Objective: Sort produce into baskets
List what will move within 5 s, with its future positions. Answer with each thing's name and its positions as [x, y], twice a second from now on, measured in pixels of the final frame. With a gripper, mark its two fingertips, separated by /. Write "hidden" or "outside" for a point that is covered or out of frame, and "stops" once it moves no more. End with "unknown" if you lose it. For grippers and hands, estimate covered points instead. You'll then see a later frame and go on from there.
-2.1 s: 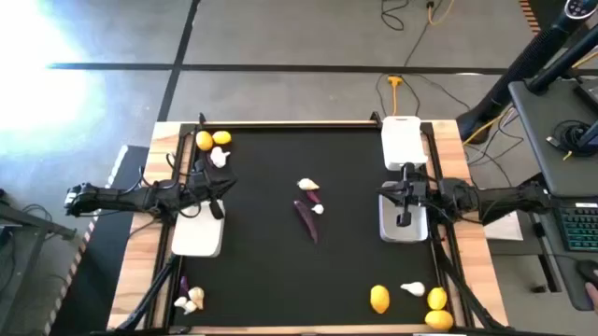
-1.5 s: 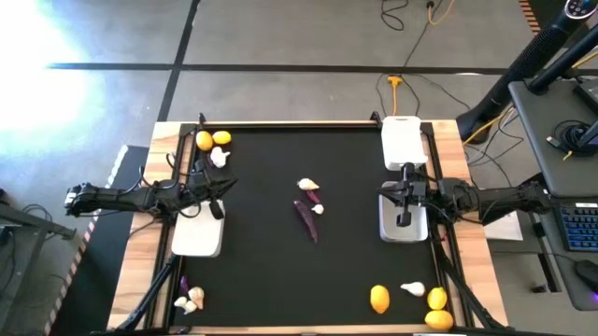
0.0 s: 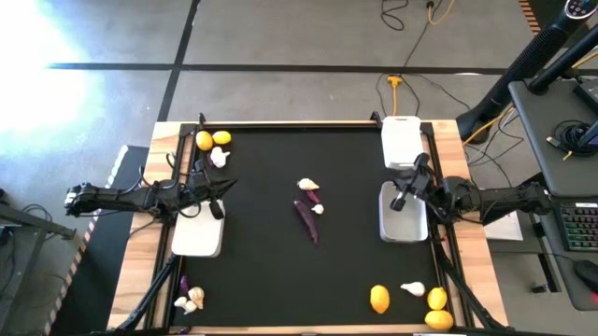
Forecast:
right gripper: [392, 181]/[392, 179] [377, 201]/[377, 199] [377, 237]/[377, 236] [377, 273]/[376, 273] [381, 286]/[373, 282] [384, 298]/[371, 291] [387, 306]/[369, 298] [389, 305]/[370, 299] [390, 304]/[371, 297] [389, 303]/[371, 296] [386, 300]/[369, 293]

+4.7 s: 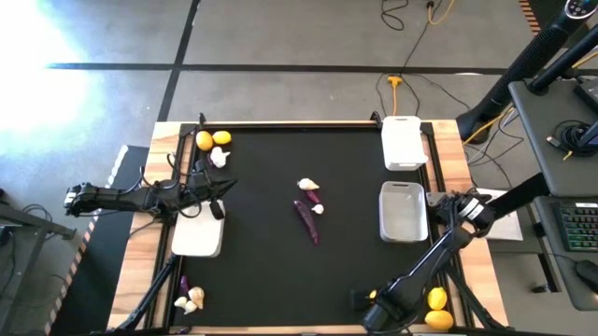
large orange-yellow lemon: [378, 299] hidden hidden [393, 193] [396, 199] [399, 205] hidden [392, 212] stops
right gripper: [388, 302]/[370, 295] [385, 299]/[368, 291] [389, 255]/[379, 242] [393, 211]/[390, 194] [397, 209]/[394, 188] [401, 218]/[396, 195] [414, 250]/[401, 234] [436, 291]/[415, 281] [444, 302]/[422, 294] [442, 300]/[423, 292] [431, 287]/[413, 279]

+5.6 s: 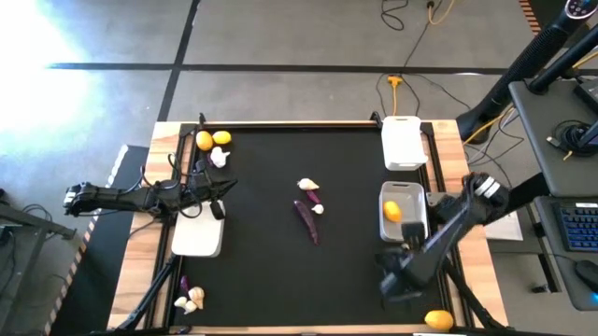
right gripper: [418, 272]/[402, 263] [405, 223]/[397, 209] [402, 208]/[398, 192] [403, 208]/[397, 187] [407, 229]/[397, 209] [432, 280]/[414, 269] [442, 310]/[421, 301] [445, 318]/[423, 310] [448, 321]/[426, 313] stops

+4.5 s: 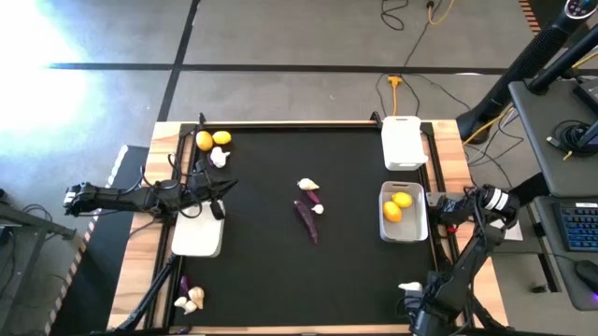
right gripper: [448, 323]/[430, 315] [448, 322]/[430, 315] [444, 310]/[426, 301] [412, 244]/[402, 230] [395, 209]/[390, 192] [395, 210]/[390, 190] [395, 216]/[388, 193] [421, 271]/[404, 258] [424, 291]/[405, 282] [419, 283]/[402, 275] [414, 271]/[400, 264]

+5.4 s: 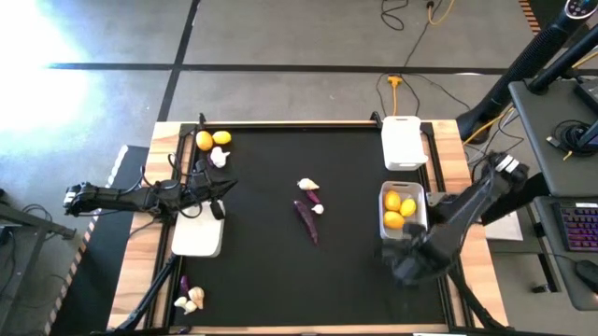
right gripper: [409, 261]/[399, 255] [396, 183]/[396, 172] [395, 144]/[399, 133] [397, 142]/[403, 132] [396, 145]/[405, 131] [382, 151]/[391, 133] [358, 184]/[361, 166] [334, 223]/[331, 206] [320, 215]/[317, 200] [320, 213]/[318, 204] [344, 187]/[345, 179]

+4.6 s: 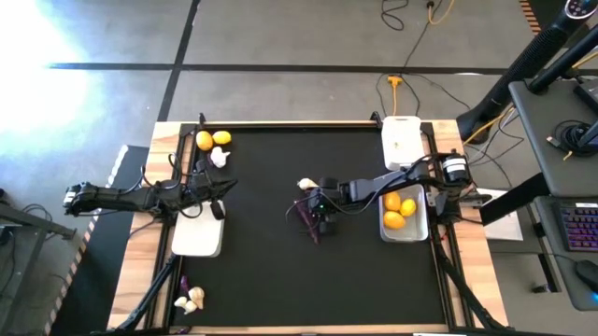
small purple eggplant: hidden hidden [313, 197] [313, 197] [313, 197] [313, 197] [313, 197] [313, 197] hidden [328, 225] [328, 225]
right gripper: [320, 213]/[318, 204] [351, 181]/[352, 173] [382, 149]/[385, 141] [393, 139]/[401, 128] [389, 148]/[398, 133] [371, 171]/[376, 156] [337, 191]/[338, 176] [314, 191]/[315, 174] [308, 192]/[308, 177] [310, 189]/[310, 179] [313, 189]/[313, 179]

